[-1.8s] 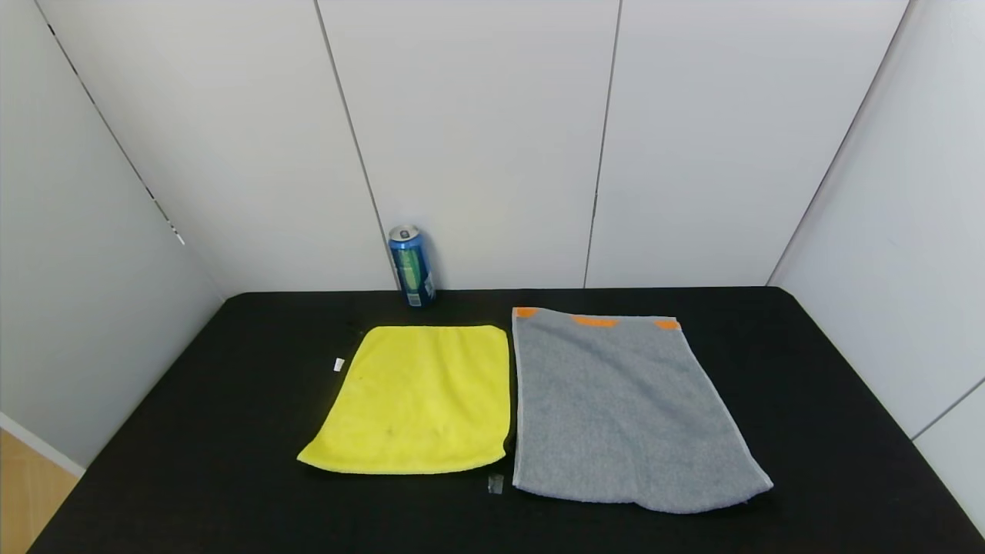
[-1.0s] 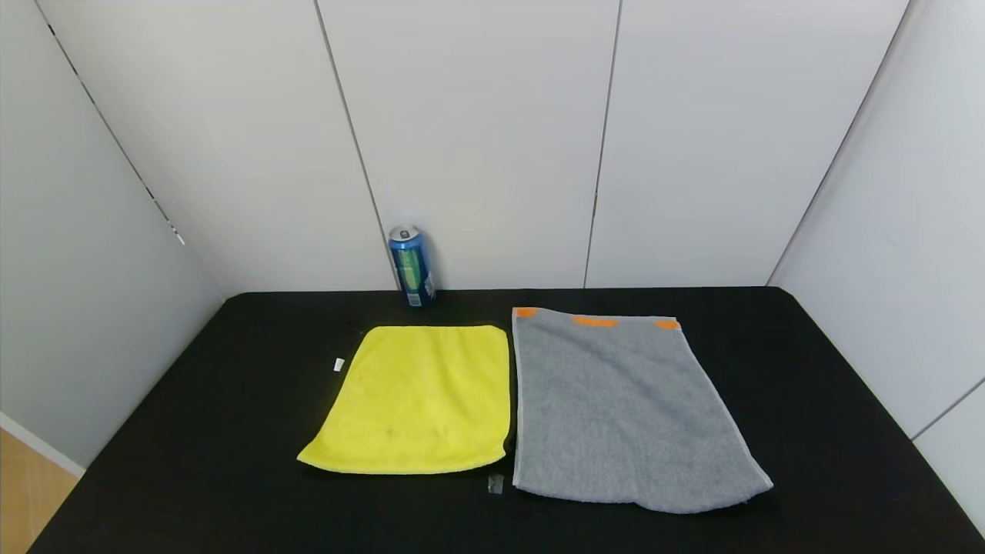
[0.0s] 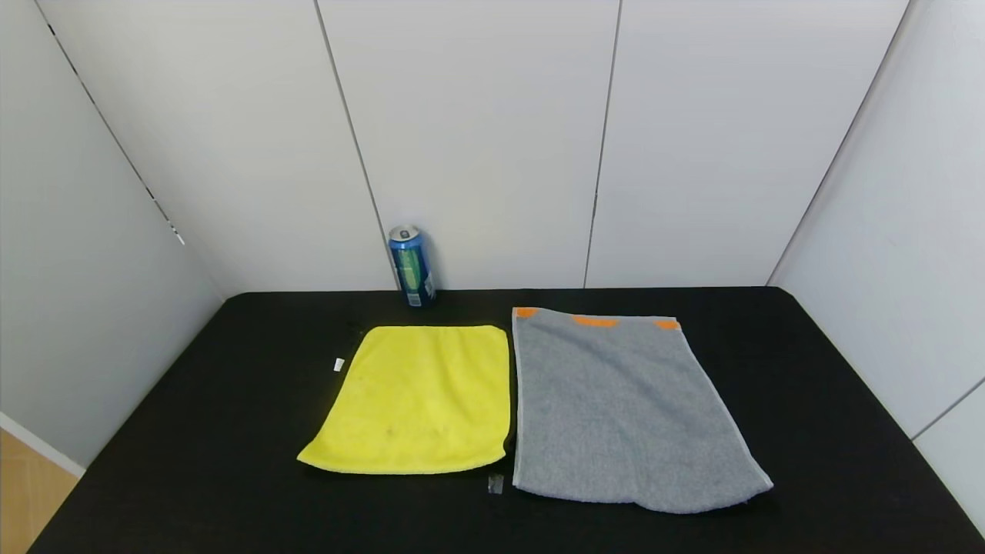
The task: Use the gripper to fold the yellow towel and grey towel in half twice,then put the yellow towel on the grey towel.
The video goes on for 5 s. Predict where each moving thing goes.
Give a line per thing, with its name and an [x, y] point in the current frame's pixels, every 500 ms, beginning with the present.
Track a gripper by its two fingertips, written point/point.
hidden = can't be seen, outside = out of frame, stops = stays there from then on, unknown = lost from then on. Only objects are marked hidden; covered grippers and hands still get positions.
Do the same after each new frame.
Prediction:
robot's left gripper: outside outside outside outside [126, 239]/[222, 263] [325, 282]/[411, 310] [420, 355]/[498, 376] [465, 425]/[543, 443] [476, 476]/[555, 495] [487, 505]/[565, 522] [499, 503]/[573, 519]
robot's right gripper: outside outside/[855, 425] outside outside outside [916, 320]/outside [842, 358]/[925, 381] [812, 392]/[887, 423] [796, 414]/[871, 444] [773, 411]/[843, 440] [752, 410]/[818, 438]

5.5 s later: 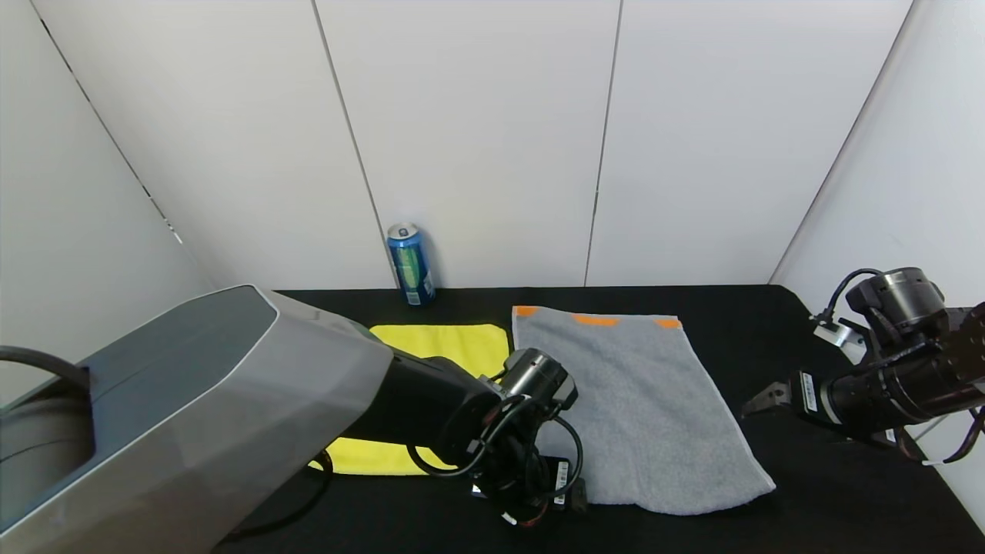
robot's left gripper: [505, 493]/[577, 504] [500, 473]/[568, 475] [509, 472]/[578, 471] [512, 473]/[580, 472] [511, 476]/[579, 475] [512, 477]/[580, 478] [522, 477]/[569, 477] [543, 478]/[548, 478] stops
robot's right gripper: [749, 414]/[815, 441] [749, 417]/[815, 443] [747, 419]/[813, 447] [747, 420]/[814, 448] [747, 421]/[813, 449] [746, 422]/[813, 450] [746, 422]/[813, 450] [747, 424]/[814, 451] [745, 425]/[812, 453] [745, 425]/[811, 453] [717, 444]/[785, 476]

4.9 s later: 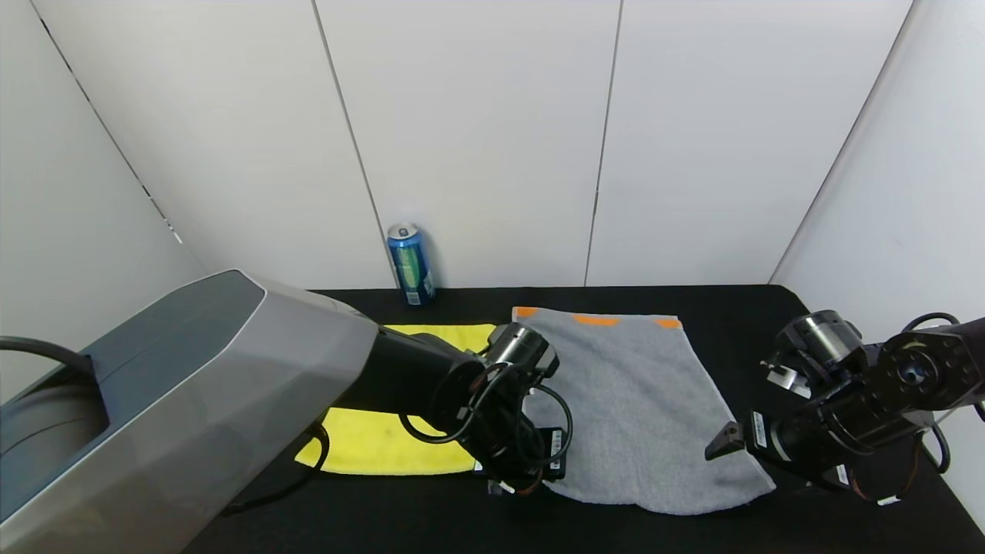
grey towel: [625, 414] [624, 413] [623, 413] [622, 413] [628, 422] [636, 436] [630, 424] [625, 412] [623, 406] [620, 399] [618, 394]
robot's left gripper: [543, 477]/[547, 477] [543, 477]/[547, 477] [539, 479]/[544, 480] [530, 484]/[534, 484] [518, 496]/[523, 497] [510, 514]/[515, 515] [509, 489]/[515, 489] [520, 434]/[525, 434] [525, 399]/[529, 399] [521, 385]/[526, 385] [523, 368]/[527, 369]
robot's right gripper: [717, 444]/[785, 476] [717, 445]/[785, 477] [742, 482]/[746, 484] [751, 480]/[756, 482] [771, 490]/[775, 492] [803, 510]/[808, 513] [792, 482]/[796, 485] [757, 418]/[761, 421] [728, 390]/[732, 392] [713, 369]/[716, 371] [709, 357]/[712, 359]

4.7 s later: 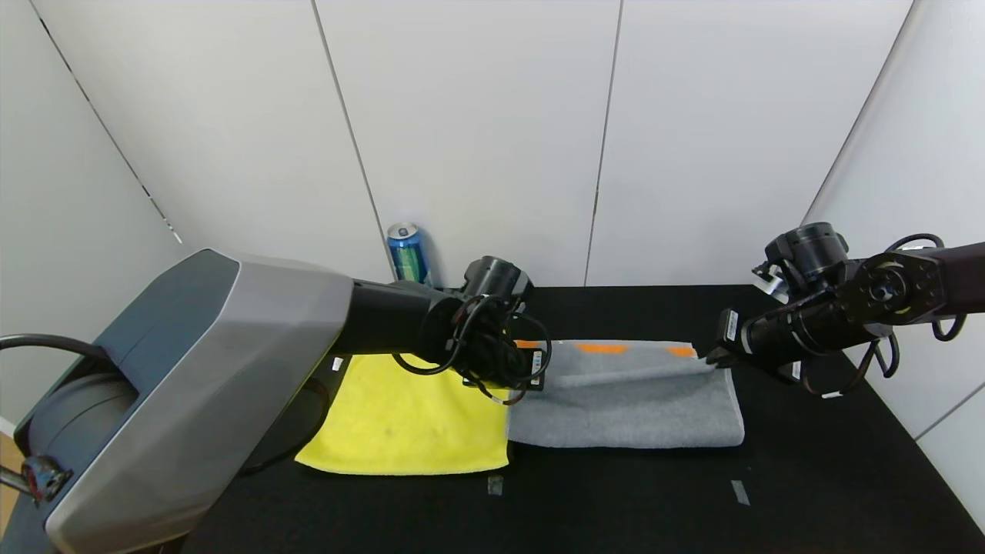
robot's left gripper: [523, 381]/[527, 382] [524, 365]/[528, 365] [523, 364]/[529, 365] [487, 348]/[536, 349] [419, 334]/[480, 332] [386, 337]/[453, 335] [407, 355]/[476, 355] stops
robot's right gripper: [712, 364]/[715, 366] [708, 354]/[711, 356] [706, 352]/[711, 355] [686, 324]/[729, 351] [659, 322]/[713, 352] [655, 333]/[716, 365] [704, 366]/[769, 399] [691, 388]/[752, 418] [681, 391]/[740, 420] [675, 389]/[732, 417] [675, 392]/[729, 419]

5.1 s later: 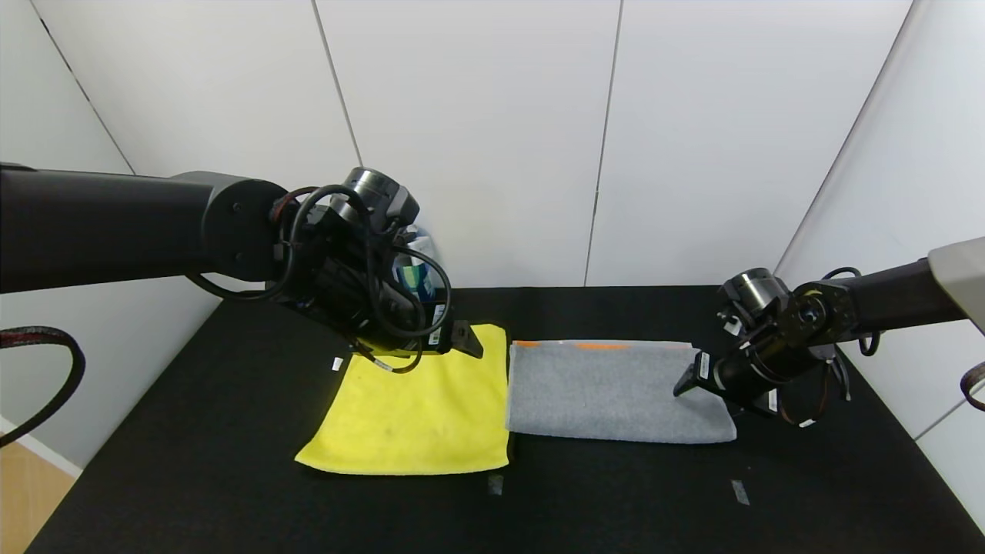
grey towel: [616, 392] [616, 392] [616, 392] [619, 391] [638, 389] [671, 387] [659, 393] [632, 398] [618, 400] stops
robot's right gripper: [678, 394]/[725, 418] [684, 398]/[719, 415] [695, 410]/[709, 417] [703, 411]/[707, 413] [737, 399]/[741, 401] [784, 394]/[788, 396] [757, 375]/[760, 377] [663, 344]/[667, 346] [606, 384]/[610, 385] [586, 426]/[590, 426] [585, 428]/[589, 429]

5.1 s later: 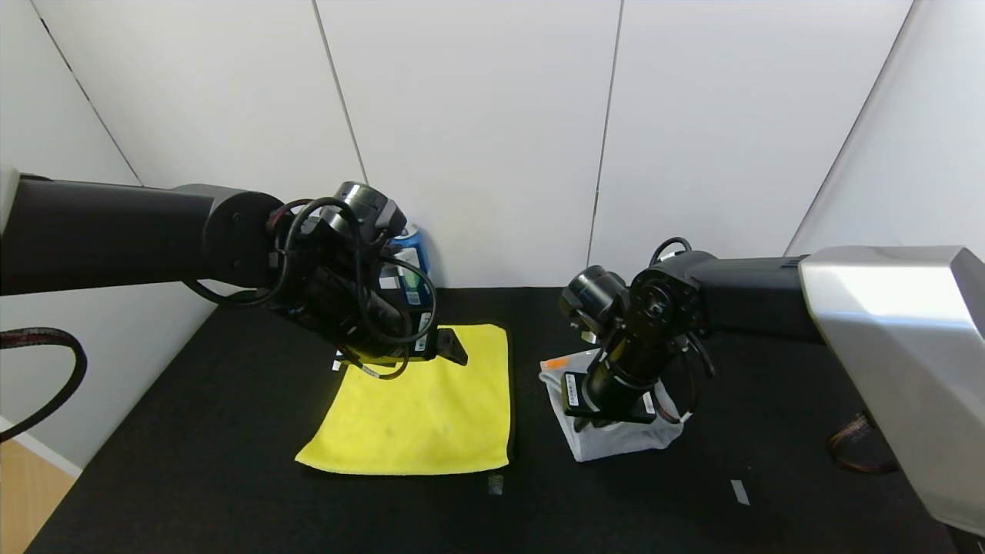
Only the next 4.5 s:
robot's right gripper: [582, 429]/[589, 430] [556, 422]/[601, 426] [589, 356]/[649, 368] [655, 349]/[714, 368] [652, 349]/[705, 370] [631, 329]/[680, 353] [605, 319]/[651, 345] [559, 313]/[608, 337] [524, 338]/[577, 359] [513, 342]/[568, 362]

